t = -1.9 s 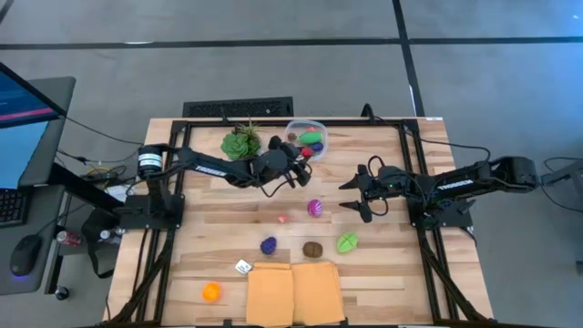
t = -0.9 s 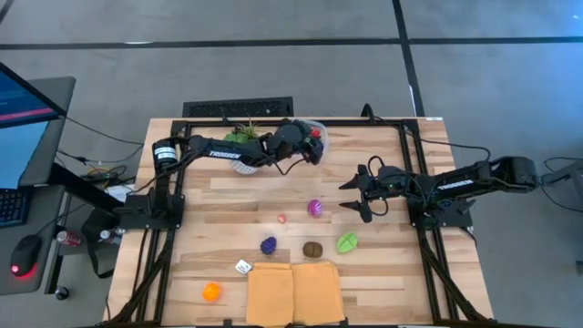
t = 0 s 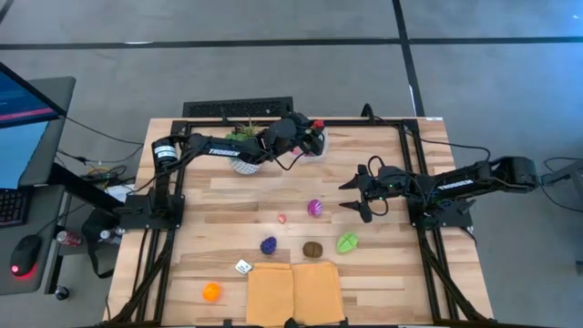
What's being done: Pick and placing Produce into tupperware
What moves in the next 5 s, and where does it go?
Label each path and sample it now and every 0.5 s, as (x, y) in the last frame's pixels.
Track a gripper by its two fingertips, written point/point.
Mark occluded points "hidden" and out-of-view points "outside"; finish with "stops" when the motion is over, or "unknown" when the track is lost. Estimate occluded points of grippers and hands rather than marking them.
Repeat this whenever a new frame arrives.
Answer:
red toy strawberry: (318, 125) (323, 127) (324, 132) (315, 142) (307, 151) hidden hidden hidden hidden (307, 154) (307, 154)
robot's left gripper: (318, 120)/(324, 125) (324, 125)/(331, 130) (324, 128)/(330, 134) (321, 130)/(327, 136) (315, 133)/(321, 139) (312, 136)/(316, 144) (311, 136)/(316, 145) (314, 136)/(320, 147) (305, 160)/(306, 174) (295, 188)/(294, 202) (279, 201)/(279, 216)

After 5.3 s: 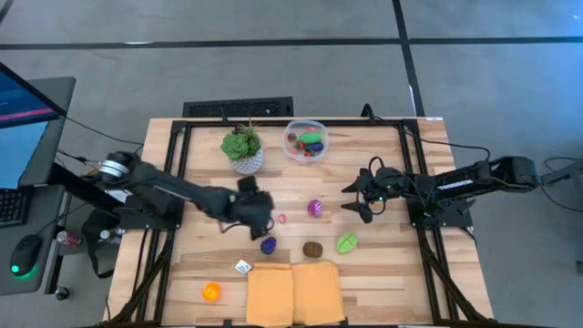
purple toy onion: (314, 208) (314, 207) (313, 206) (312, 205) (312, 203) (313, 202) (313, 201) (313, 201) (316, 196) (319, 180) (317, 158)
robot's left gripper: (266, 197)/(270, 211) (245, 200)/(251, 213) stops
robot's right gripper: (341, 206)/(341, 191) (329, 204)/(330, 188) (316, 215)/(315, 199) (310, 214)/(309, 196) (306, 214)/(305, 199) (307, 214)/(307, 200) (308, 213)/(307, 201) (308, 213)/(307, 201) (310, 213)/(308, 200) (309, 188)/(309, 173) (307, 159)/(310, 145)

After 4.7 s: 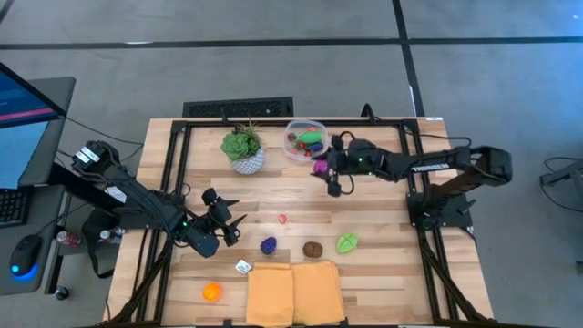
purple toy onion: (321, 168) (315, 152) (308, 144) (308, 143) (308, 143) (308, 144) (305, 147) (302, 151) stops
robot's right gripper: (310, 174)/(311, 159) (304, 156)/(308, 142) (297, 148)/(302, 135) (297, 146)/(302, 135) (297, 146)/(302, 135) (296, 147)/(303, 134) (296, 146)/(302, 133) (304, 163)/(307, 148) (322, 197)/(322, 180) (337, 223)/(334, 205) (347, 248)/(343, 230)

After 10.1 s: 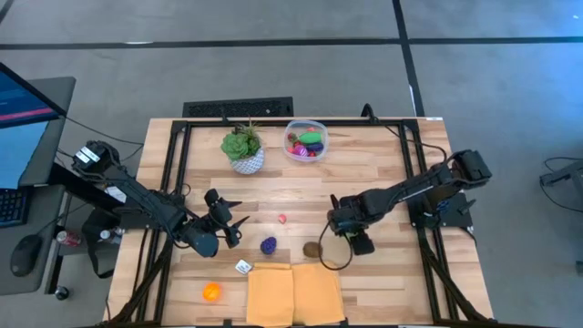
green toy lettuce: hidden (338, 220) (327, 208) (317, 191) (310, 168) (309, 139) stops
robot's right gripper: (353, 240)/(349, 225) (340, 231)/(336, 216) (329, 218)/(325, 203) (319, 201)/(316, 186) (309, 177)/(307, 162) (308, 148)/(310, 133) (306, 141)/(309, 127) (310, 140)/(313, 127) (310, 142)/(313, 129) stops

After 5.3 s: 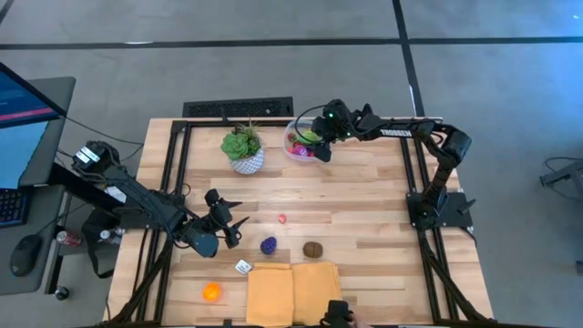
robot's right gripper: (309, 145)/(312, 133) (309, 145)/(312, 132) (309, 144)/(313, 132) (309, 144)/(313, 132) (310, 145)/(313, 132) (311, 147)/(314, 134) (311, 148)/(315, 132) (312, 147)/(316, 131) (329, 166)/(333, 151) (331, 184)/(334, 169) (329, 197)/(330, 180)

